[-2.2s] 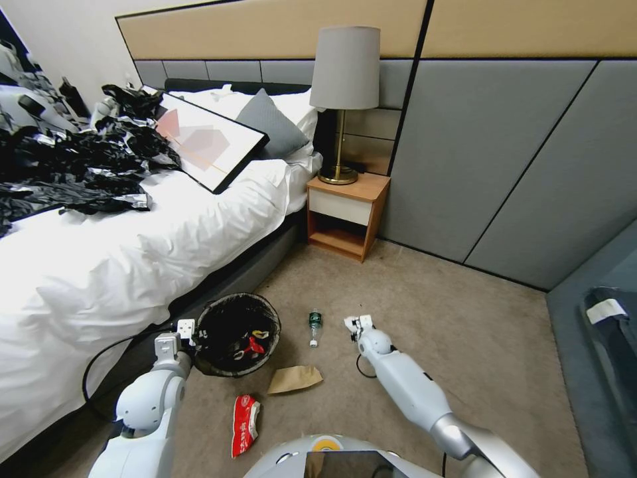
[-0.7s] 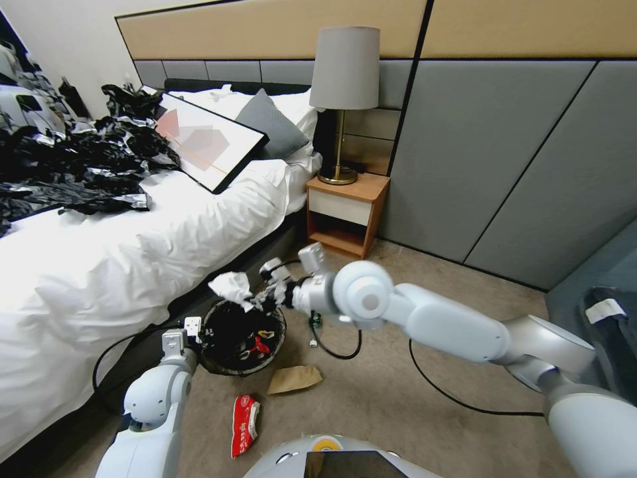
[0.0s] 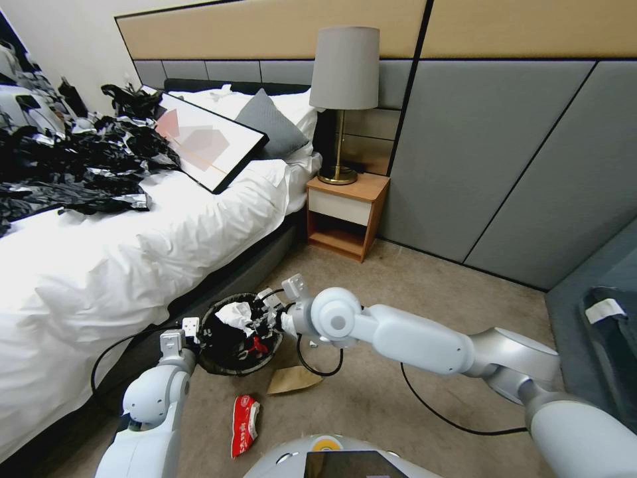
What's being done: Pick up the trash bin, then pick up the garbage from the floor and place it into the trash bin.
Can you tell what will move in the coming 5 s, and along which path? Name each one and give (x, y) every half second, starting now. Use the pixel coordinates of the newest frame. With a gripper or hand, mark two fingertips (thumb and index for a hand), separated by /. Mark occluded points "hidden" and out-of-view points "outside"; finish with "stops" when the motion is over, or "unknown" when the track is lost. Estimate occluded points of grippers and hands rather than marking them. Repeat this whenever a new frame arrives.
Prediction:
crumpled white tissue: (235, 317) (230, 318) (246, 334) (263, 350) (263, 348) (263, 344) (264, 342) (264, 342) stops
robot's right gripper: (248, 327)/(247, 327) (246, 320)/(233, 328) (258, 312)/(229, 328) (264, 312)/(233, 327) (265, 297)/(235, 309) (363, 233)/(334, 237) (453, 251)/(417, 252) (457, 277)/(422, 274) (422, 270)/(391, 272) (356, 286)/(332, 292) (326, 301)/(304, 307)

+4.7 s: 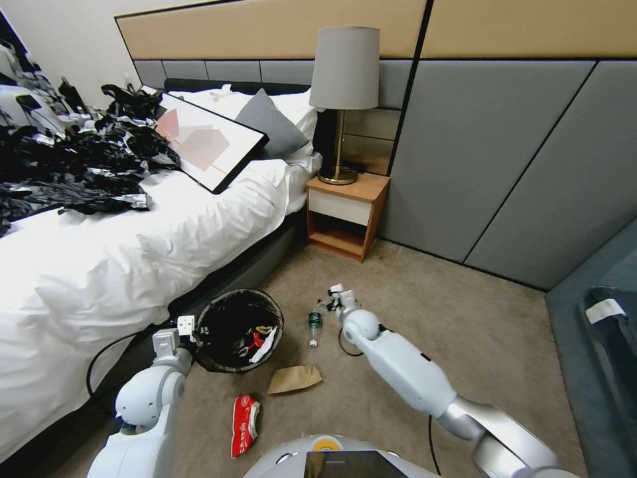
plastic bottle with green label: (315, 328) (315, 328) (315, 328) (315, 328) (315, 328) (315, 328) (315, 328) (317, 327) (320, 318) (325, 297) (347, 264)
robot's right gripper: (338, 295)/(315, 302) (327, 307)/(304, 312) (332, 320)/(311, 323) (326, 324)/(304, 327) (328, 326)/(307, 330) (327, 327)/(306, 330) (325, 328)/(309, 331) (321, 329)/(315, 330) (322, 329)/(317, 330) (324, 306)/(318, 307) (348, 267)/(341, 268)

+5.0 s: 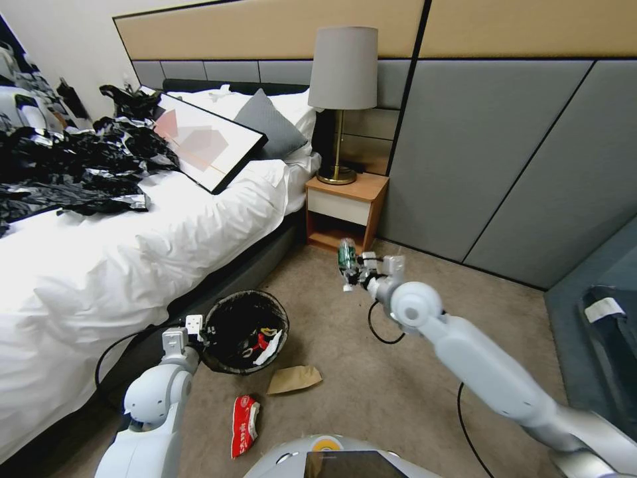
plastic bottle with green label: (347, 264) (311, 244) (251, 268) (243, 292) (237, 317) (240, 341) (246, 347) stops
robot's right gripper: (348, 267)/(341, 268) (307, 253)/(299, 255) (248, 280)/(239, 284) (243, 311)/(235, 316) (243, 313)/(229, 321) (250, 307)/(220, 322) (264, 275)/(232, 286) (378, 212)/(346, 216) (465, 245)/(428, 245) (471, 286)/(433, 282) (465, 284)/(429, 281)

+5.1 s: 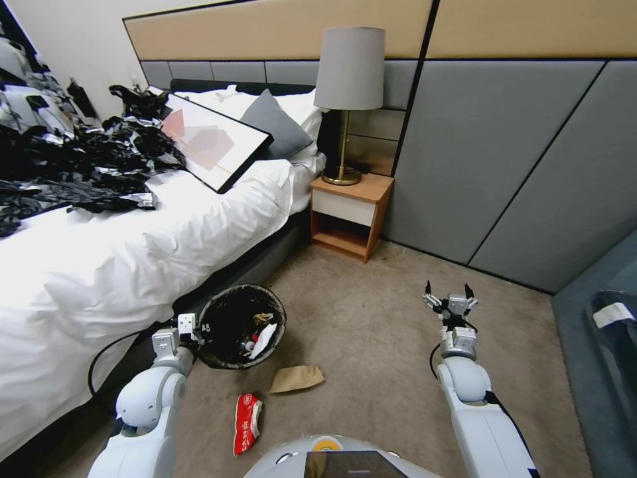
brown paper bag: (297, 378) (308, 377) (319, 376) (330, 376) (341, 377) (348, 378) (349, 378) (349, 378) (349, 373) (348, 366) (348, 358)
human hand: outside outside (72, 44)/(75, 50) (116, 46)/(119, 52) (156, 48)/(158, 54) (178, 48)/(180, 54) (184, 49)/(185, 55) (183, 48)/(185, 55) (185, 47)/(186, 53) (188, 45)/(189, 52) (192, 43)/(193, 51)
robot's right gripper: (465, 284)/(429, 282) (461, 285)/(425, 282) (458, 282)/(422, 281) (454, 282)/(419, 280) stops

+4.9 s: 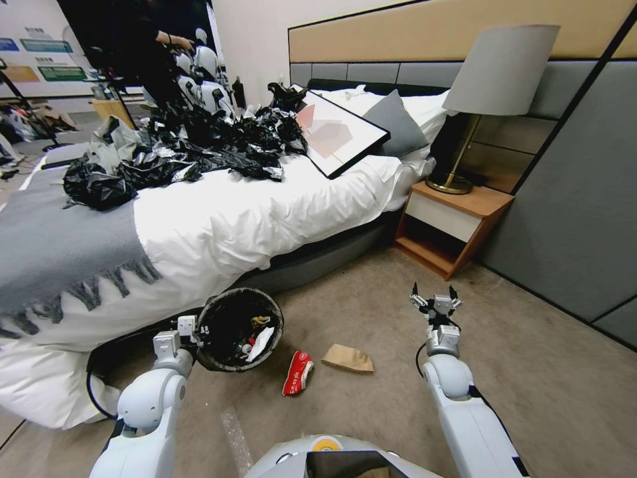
human hand: (192, 43)/(193, 50) (191, 45)/(191, 53) (189, 43)/(189, 52) (185, 37)/(187, 45) (180, 39)/(184, 46) (180, 40)/(184, 47) (180, 40)/(184, 47) (179, 42)/(183, 49) stops
robot's right gripper: (450, 286)/(416, 283) (450, 282)/(416, 280) (415, 274)/(387, 280) (367, 292)/(345, 301) (354, 311)/(333, 322) (356, 326)/(336, 340) (351, 347)/(332, 362) (352, 350)/(333, 365) (354, 347)/(336, 361) (349, 351)/(340, 357) (346, 353)/(346, 353)

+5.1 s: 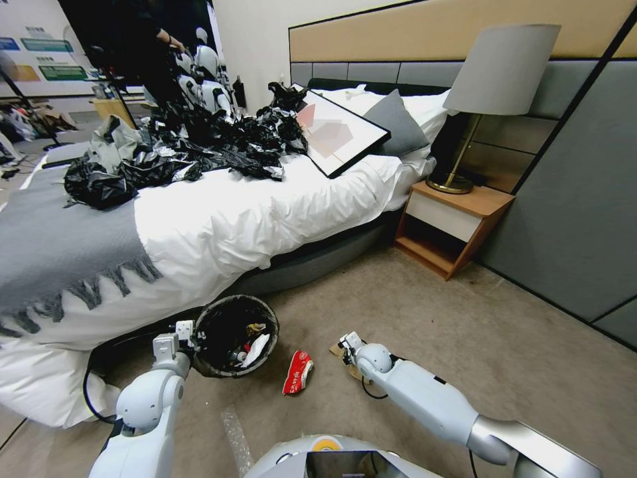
brown paper bag: (350, 361) (349, 354) (336, 328) (290, 325) (244, 322) (224, 319) (234, 319) (237, 326) (245, 331) stops
robot's right gripper: (346, 353)/(346, 353) (346, 351)/(346, 351) (335, 303)/(335, 303) (277, 248)/(277, 248) (195, 283)/(195, 283) (227, 308)/(227, 308) (229, 303)/(228, 304) (236, 294)/(217, 303) (245, 286)/(213, 301) (292, 233)/(262, 242) (369, 242)/(342, 245)

